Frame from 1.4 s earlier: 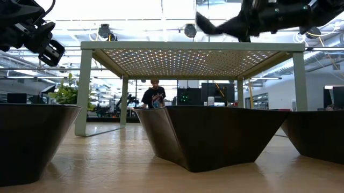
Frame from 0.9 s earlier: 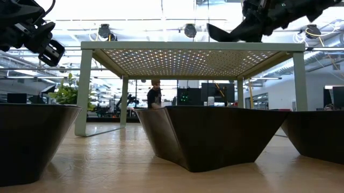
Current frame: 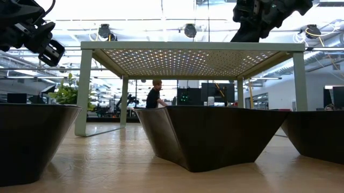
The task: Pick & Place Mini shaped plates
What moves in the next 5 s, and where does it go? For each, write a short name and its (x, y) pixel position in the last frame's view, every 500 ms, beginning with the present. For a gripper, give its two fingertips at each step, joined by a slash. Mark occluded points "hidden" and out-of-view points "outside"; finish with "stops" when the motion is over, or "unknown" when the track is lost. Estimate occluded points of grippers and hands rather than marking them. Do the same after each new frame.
robot's right gripper: (226, 46)/(226, 46) (226, 32)/(226, 35) outside outside/(253, 1) (241, 2)/(243, 4) (234, 11)/(234, 13) outside outside outside outside outside

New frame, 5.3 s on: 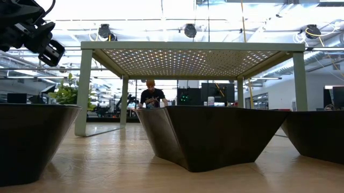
black rounded mini plate: hidden hidden hidden hidden hidden hidden (202, 5) (215, 20) (220, 28) (221, 29) (221, 32)
robot's right gripper: outside outside outside outside outside outside (214, 11)/(214, 11) (228, 23)/(228, 23) (233, 31)/(233, 31) (233, 32)/(233, 32) (235, 35)/(235, 35)

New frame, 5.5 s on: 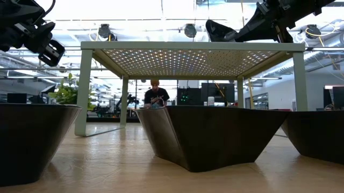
black rounded mini plate: (222, 33) (225, 41) hidden hidden hidden hidden hidden hidden hidden hidden hidden
robot's right gripper: (235, 36)/(235, 36) (235, 35)/(236, 37) (233, 32)/(237, 39) outside outside outside outside outside outside outside outside

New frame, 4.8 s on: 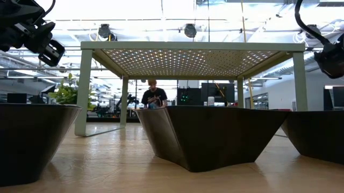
black mini plate: hidden hidden (329, 13) (247, 19) (225, 21) hidden hidden hidden hidden hidden hidden
robot's right gripper: outside outside outside (257, 26)/(257, 26) (239, 25)/(239, 25) (239, 33)/(239, 33) (237, 39)/(237, 40) (241, 10)/(242, 17) (270, 0)/(267, 6) (282, 11)/(279, 15) (297, 11)/(291, 15)

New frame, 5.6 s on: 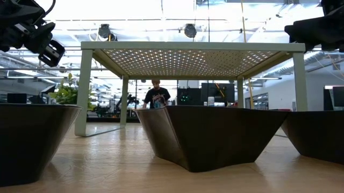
black angular mini plate: hidden hidden hidden hidden hidden hidden hidden hidden hidden (94, 52) (145, 35)
robot's left gripper: (54, 23)/(39, 11) (66, 15)/(54, 4) (79, 73)/(80, 65) (34, 114)/(48, 107) (20, 124)/(38, 120) (22, 130)/(41, 128) (23, 130)/(38, 128) (30, 127)/(32, 127) (64, 92)/(64, 92) (98, 48)/(98, 48) (142, 39)/(142, 38)

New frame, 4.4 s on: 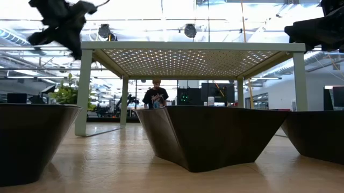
black angular mini plate: (84, 55) (134, 39) hidden hidden hidden hidden hidden hidden hidden hidden hidden
robot's left gripper: (85, 58)/(86, 57) (135, 35)/(135, 34) (144, 54)/(144, 53) (138, 60)/(140, 58) (132, 51)/(134, 49) (64, 75)/(71, 72) outside outside outside outside/(2, 130) (42, 123)/(45, 123)

